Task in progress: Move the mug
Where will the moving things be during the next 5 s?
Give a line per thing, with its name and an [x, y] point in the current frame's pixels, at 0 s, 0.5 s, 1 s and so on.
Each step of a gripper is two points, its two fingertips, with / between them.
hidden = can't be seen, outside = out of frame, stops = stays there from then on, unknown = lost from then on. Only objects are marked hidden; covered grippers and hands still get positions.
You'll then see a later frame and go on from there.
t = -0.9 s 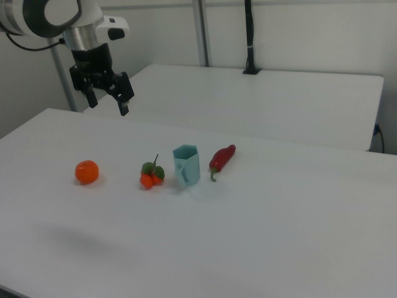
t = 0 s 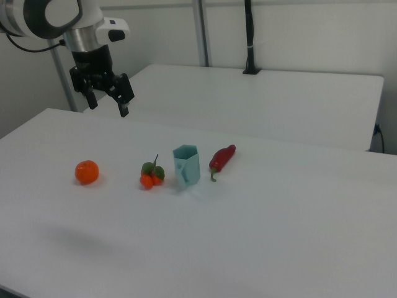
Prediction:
teal hexagonal mug: [187, 166] [187, 166] [187, 166] [187, 166] [187, 166] [187, 166] [188, 165] [189, 163] [186, 155] [171, 142] [149, 136]
gripper: [125, 115]/[97, 108] [139, 112]/[111, 106] [166, 129]/[140, 124] [184, 150]/[162, 145] [190, 166]/[173, 163] [192, 175]/[176, 173] [189, 177]/[178, 175] [187, 177]/[180, 176] [187, 172]/[180, 172] [173, 151]/[166, 151] [140, 145]/[132, 144]

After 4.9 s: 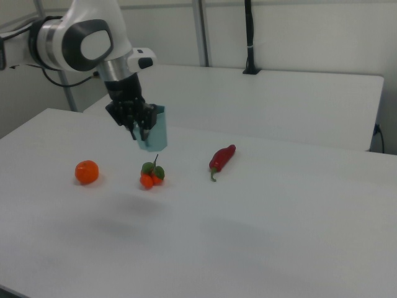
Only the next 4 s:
teal hexagonal mug: [151, 129] [141, 168] [130, 208] [128, 216] stops
gripper: [148, 139]/[140, 139] [120, 184]/[112, 182] [122, 225]/[114, 223] [125, 228]/[117, 226] [130, 230]/[109, 226] [129, 205]/[101, 199] [109, 135]/[83, 126] [122, 124]/[96, 116] [136, 120]/[108, 114]

